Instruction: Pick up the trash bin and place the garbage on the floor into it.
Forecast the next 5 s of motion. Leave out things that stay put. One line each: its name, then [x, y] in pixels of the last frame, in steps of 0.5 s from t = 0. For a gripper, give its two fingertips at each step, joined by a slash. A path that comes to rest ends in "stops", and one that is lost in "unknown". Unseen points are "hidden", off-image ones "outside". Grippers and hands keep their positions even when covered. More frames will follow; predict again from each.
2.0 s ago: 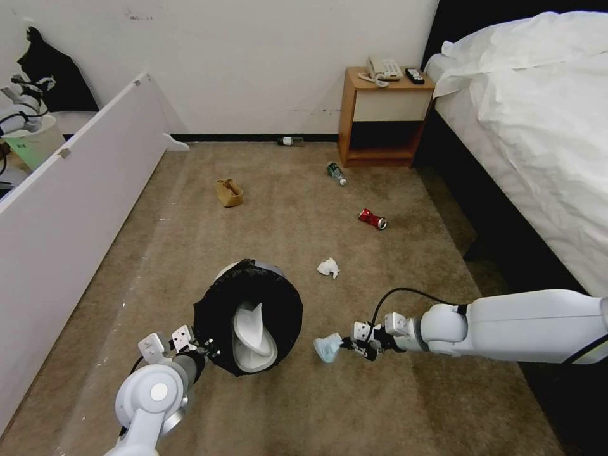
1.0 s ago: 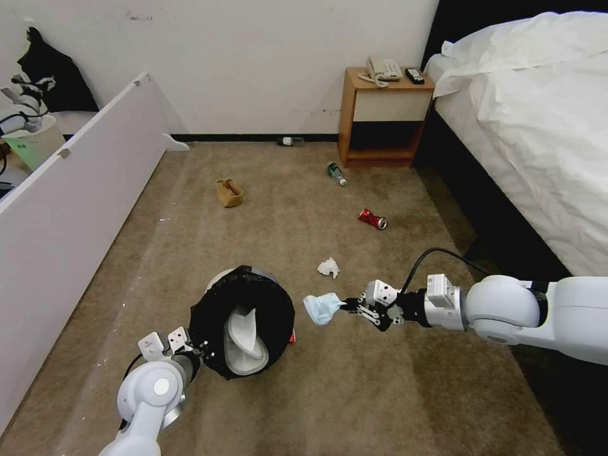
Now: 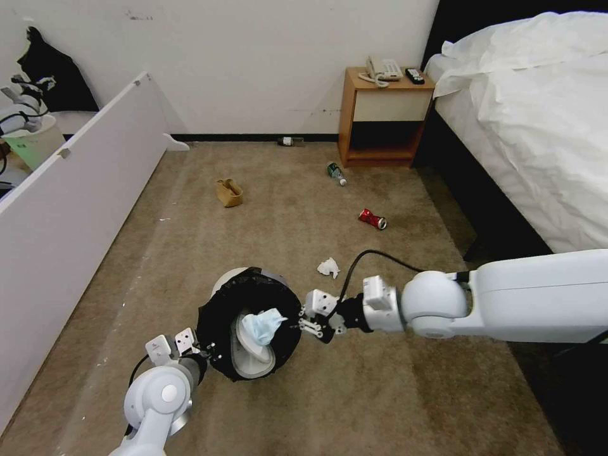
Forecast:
trash bin with black liner: [250, 324] [253, 325] [256, 328] [259, 330] [256, 330] [248, 329] [237, 330] [227, 330] [218, 330] stops
light blue face mask: [263, 326] [254, 337] [252, 338] [254, 339] [253, 339] [247, 336] [235, 338] [226, 340] [219, 340] [219, 333] [218, 335]
robot's left gripper: [217, 347]/[217, 347] [221, 350]/[221, 349] [225, 355]/[225, 355] [227, 355]/[228, 355] [227, 354]/[227, 354] [219, 353]/[219, 353] [204, 355]/[204, 355] [191, 351]/[191, 351] [181, 356]/[181, 356] [181, 349]/[181, 348] [185, 358]/[185, 358]
robot's right gripper: [280, 322]/[280, 322] [269, 332]/[269, 332] [266, 331]/[266, 332] [266, 322]/[264, 340] [268, 312]/[263, 355] [272, 293]/[264, 338] [304, 268]/[291, 310] [343, 264]/[326, 304] [341, 282]/[325, 325] [337, 282]/[318, 325] [347, 277]/[327, 321]

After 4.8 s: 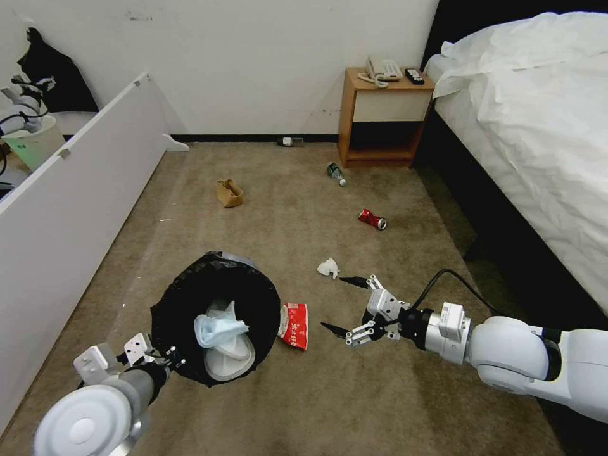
trash bin with black liner: [217, 318] [217, 339] [209, 360] [204, 374] [208, 382] [214, 378] [219, 370] [227, 366] [233, 365] stops
light blue face mask: [219, 329] [217, 347] [210, 363] [207, 375] [212, 382] [218, 378] [222, 371] [231, 369] [236, 369] stops
robot's left gripper: [186, 350]/[186, 350] [187, 375]/[187, 375] [180, 396]/[180, 396] [172, 412]/[172, 412] [180, 425]/[181, 425] [183, 417]/[183, 417] [190, 407]/[190, 407] [197, 400]/[197, 400] [202, 398]/[202, 398] stops
robot's right gripper: [343, 280]/[324, 324] [351, 273]/[331, 316] [356, 273]/[335, 313] stops

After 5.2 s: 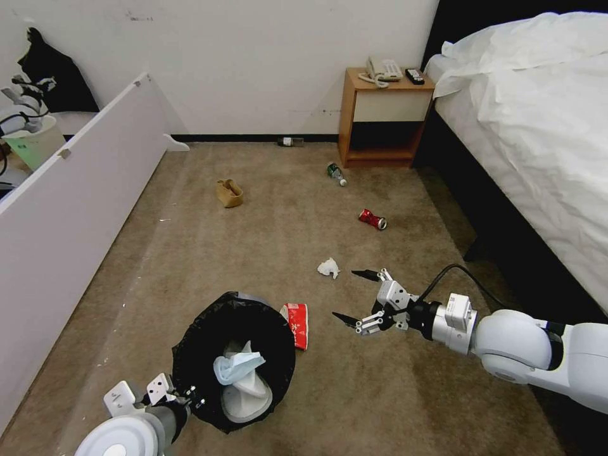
crushed red paper cup: [294, 326] [294, 326] [296, 326] [299, 326] [301, 326] [307, 326] [314, 326] [317, 331] [318, 340] [320, 371] [320, 371]

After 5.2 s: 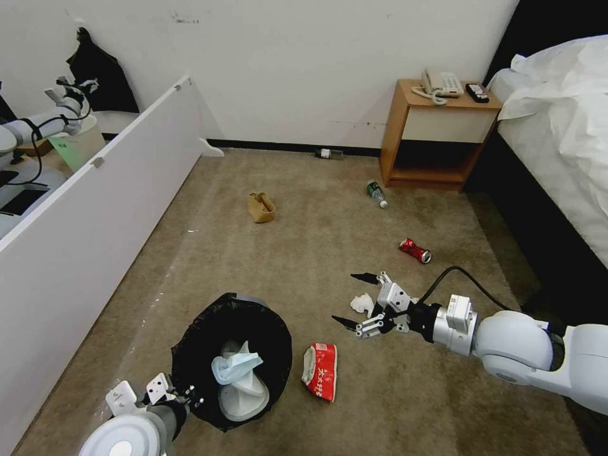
trash bin with black liner: [232, 361] [225, 349] [221, 336] [217, 328] [217, 328] [215, 331] [219, 329] [221, 333] [219, 336] stops
light blue face mask: [236, 367] [229, 355] [224, 343] [220, 335] [219, 334] [218, 338] [221, 337] [224, 341] [222, 346] stops
robot's left gripper: [201, 395]/[201, 395] [195, 385]/[195, 385] [191, 371]/[191, 370] [191, 362]/[192, 362] [191, 361]/[191, 360] [190, 363]/[190, 363] [192, 362]/[192, 361] [196, 366]/[196, 366] [194, 369]/[194, 369] stops
robot's right gripper: [355, 276]/[336, 317] [355, 283]/[336, 323] [354, 306]/[333, 339] [339, 312]/[312, 334] [335, 318]/[304, 333] [345, 331]/[312, 342] [351, 342]/[319, 355] [340, 345]/[308, 353] [343, 344]/[311, 352] [341, 345]/[309, 352] [337, 347]/[306, 354]

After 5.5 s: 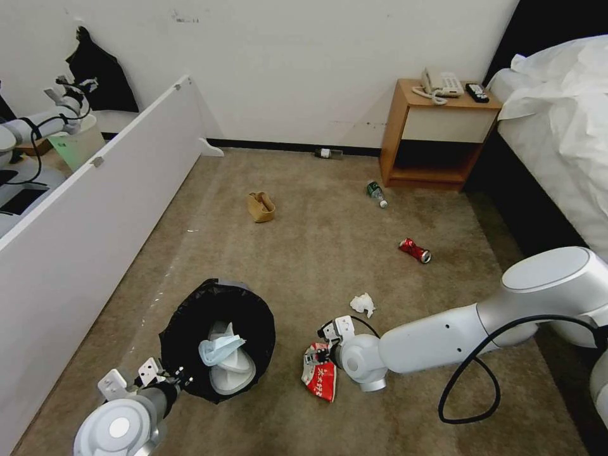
crushed red paper cup: [320, 371] [322, 371] [324, 371] [326, 371] [328, 371] [329, 371] [333, 370] [334, 369] [335, 368] [325, 361] [332, 330]
robot's right gripper: [337, 346]/[307, 355] [339, 345]/[309, 354] [344, 345]/[314, 352] [351, 342]/[320, 349] [347, 340]/[317, 348] [342, 345]/[320, 351] [332, 345]/[327, 347] [332, 344]/[332, 344] [333, 344]/[333, 344] [326, 339]/[326, 339] [323, 318]/[323, 318]

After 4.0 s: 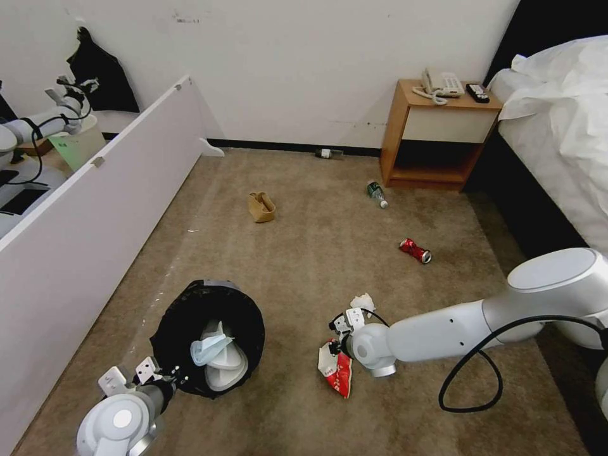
trash bin with black liner: [208, 338] [213, 337] [223, 333] [235, 328] [253, 335] [272, 343] [288, 347] [297, 346] [306, 345] [313, 347] [315, 351]
light blue face mask: [210, 349] [214, 348] [224, 343] [236, 338] [253, 347] [271, 355] [282, 359] hidden hidden hidden hidden
crushed red paper cup: [335, 368] [325, 361] [332, 330] [343, 294] [350, 265] [350, 248] [339, 261] [326, 293] [313, 324] [308, 343] [312, 344]
robot's left gripper: [188, 374]/[188, 374] [184, 370]/[184, 370] [192, 363]/[192, 362] [200, 355]/[200, 355] [213, 355]/[213, 355] [234, 365]/[234, 365] [254, 370]/[254, 370] [274, 371]/[274, 371] [279, 369]/[279, 369] [273, 367]/[273, 367] [273, 370]/[273, 370]
robot's right gripper: [333, 344]/[333, 344] [326, 339]/[326, 339] [323, 318]/[323, 318] [345, 273]/[345, 273] [361, 237]/[361, 237] [357, 220]/[356, 220] [342, 234]/[342, 234] [326, 266]/[326, 266] [305, 299]/[305, 300] [304, 321]/[304, 321] [313, 321]/[313, 322]

